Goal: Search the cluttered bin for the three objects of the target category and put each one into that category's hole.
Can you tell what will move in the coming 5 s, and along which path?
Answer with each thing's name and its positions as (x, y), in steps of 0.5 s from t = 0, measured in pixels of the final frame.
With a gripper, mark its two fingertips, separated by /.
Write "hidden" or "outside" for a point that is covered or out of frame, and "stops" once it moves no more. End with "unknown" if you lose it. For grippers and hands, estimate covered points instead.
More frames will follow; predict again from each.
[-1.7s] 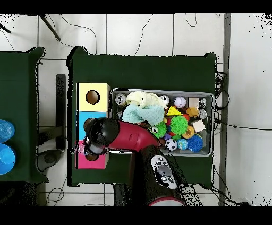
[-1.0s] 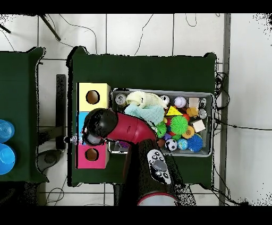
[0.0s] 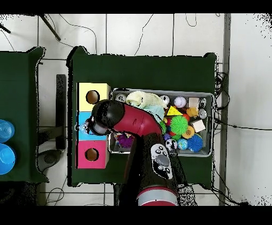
gripper: (102, 124)/(105, 125) (98, 120)/(101, 122) stops

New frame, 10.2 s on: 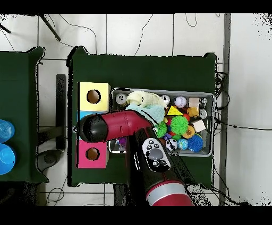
clear plastic bottle: (86, 127) (86, 127) (86, 127) (86, 127) (86, 127) (86, 127) (86, 126) (90, 124) (92, 123) stops
gripper: (100, 120)/(101, 120) (100, 120)/(101, 120) (100, 120)/(101, 120) (100, 120)/(101, 120) (100, 120)/(101, 121) (100, 121)/(101, 121) (101, 123)/(102, 124) (106, 131)/(106, 131) (107, 139)/(107, 139) (108, 142)/(108, 142) (114, 142)/(114, 142)

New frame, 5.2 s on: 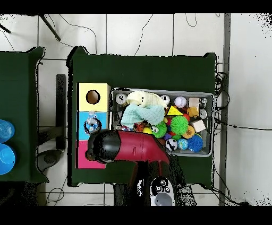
gripper: (116, 143)/(116, 143) (107, 146)/(107, 146) (96, 147)/(96, 147) (95, 144)/(95, 144) (94, 138)/(94, 138) (89, 135)/(89, 135) (87, 131)/(87, 131) (94, 121)/(94, 121) (100, 118)/(100, 118) (102, 116)/(102, 116) (102, 114)/(102, 114)

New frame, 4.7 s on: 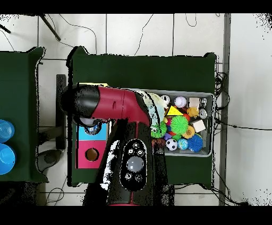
gripper: (102, 115)/(102, 115) (102, 114)/(102, 114) (103, 112)/(103, 112) (102, 118)/(102, 118) (101, 118)/(101, 118) (100, 118)/(100, 118) (91, 122)/(91, 122) (91, 123)/(91, 123) (95, 121)/(95, 121) stops

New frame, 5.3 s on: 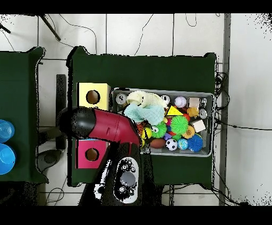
gripper: (94, 120)/(94, 120) (94, 120)/(94, 120) (94, 118)/(94, 118) (95, 115)/(95, 115) (95, 114)/(95, 114) (96, 113)/(96, 113) (101, 113)/(101, 113) (103, 114)/(103, 114) (103, 115)/(103, 115) (102, 117)/(102, 117) (103, 118)/(103, 118)

